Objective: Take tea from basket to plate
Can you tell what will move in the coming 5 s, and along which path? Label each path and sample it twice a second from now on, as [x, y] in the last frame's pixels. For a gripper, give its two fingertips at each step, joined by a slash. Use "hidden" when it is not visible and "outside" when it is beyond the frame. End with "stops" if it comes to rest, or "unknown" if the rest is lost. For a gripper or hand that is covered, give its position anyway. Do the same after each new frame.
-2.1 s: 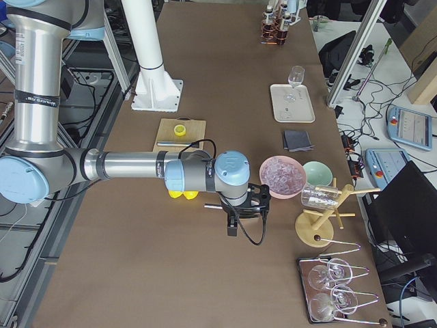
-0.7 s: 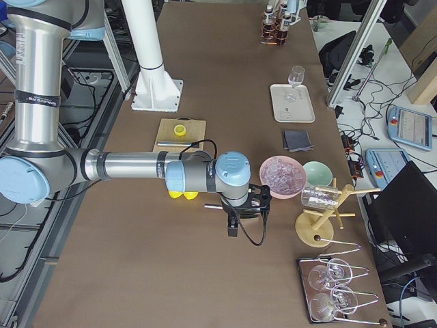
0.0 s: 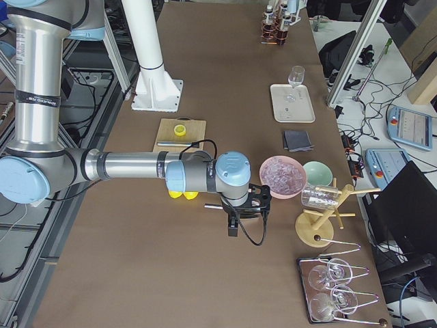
copper wire basket: [274, 25] [274, 21] [273, 18] [269, 23] [261, 35] [254, 47] [246, 62] [238, 77] [234, 84] stops
tea bottle: [283, 29] [283, 25] [283, 21] [278, 28] [271, 40] [264, 54] [255, 69] [247, 85] [243, 92] stops
tea bottle: [268, 23] [268, 19] [268, 15] [263, 21] [255, 32] [247, 45] [239, 60] [231, 75] [227, 82] stops
tea bottle: [281, 20] [281, 16] [281, 12] [276, 17] [269, 28] [262, 39] [254, 53] [247, 67] [244, 74] stops
robot's left gripper: outside outside outside outside outside [264, 15]/[260, 15] [251, 37]/[247, 37] [243, 47]/[239, 48] [240, 51]/[236, 51] stops
robot's right gripper: [236, 206]/[234, 231] [236, 206]/[234, 231] [236, 206]/[234, 231] [236, 206]/[235, 231] [236, 206]/[235, 231] [237, 207]/[235, 232] [236, 207]/[235, 232] [241, 202]/[242, 225] [264, 164]/[269, 183] [277, 103]/[287, 118] [262, 81]/[273, 94]

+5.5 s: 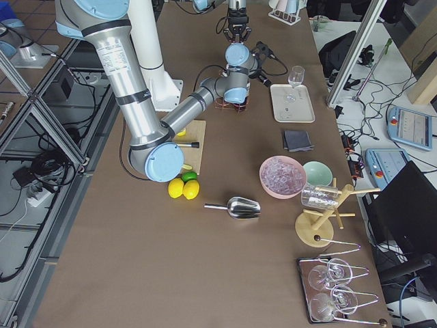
tea bottle: [242, 93] [242, 93] [242, 93] [242, 93] [242, 93] [242, 93] [246, 83] [250, 73] [265, 72] [286, 75] [301, 91]
robot's right gripper: [254, 72]/[267, 83] [247, 67]/[260, 78] [240, 69]/[252, 79] [236, 72]/[248, 80] [238, 74]/[250, 81] [240, 75]/[252, 80] [246, 75]/[251, 78] [253, 57]/[258, 60] [268, 40]/[273, 43] [293, 52]/[298, 56] [308, 73]/[313, 76]

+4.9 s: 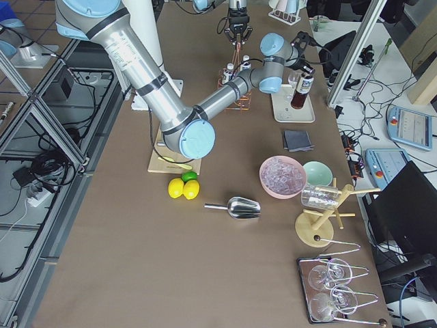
copper wire basket: [234, 85] [234, 85] [234, 85] [237, 81] [243, 72] [257, 51] [273, 28] [278, 21] [277, 21] stops
tea bottle: [302, 90] [300, 94] [298, 97] stops
tea bottle: [227, 83] [227, 83] [227, 82] [230, 78] [237, 70] [252, 51] [266, 28] [271, 20] stops
tea bottle: [243, 75] [243, 75] [244, 75] [246, 72] [252, 64] [266, 44] [279, 24] [282, 17] stops
robot's left gripper: [241, 51]/[237, 51] [241, 51]/[237, 52] [241, 51]/[237, 52] [242, 50]/[238, 50] [252, 37]/[248, 37] [266, 17]/[262, 18] outside outside outside outside outside
robot's right gripper: [307, 70]/[312, 73] [304, 76]/[308, 79] [302, 78]/[307, 82] [302, 81]/[306, 84] [300, 78]/[307, 84] [297, 68]/[308, 78] [299, 60]/[309, 72] [284, 87]/[289, 102] [270, 136]/[275, 151] [256, 167]/[263, 185] [241, 197]/[243, 220]

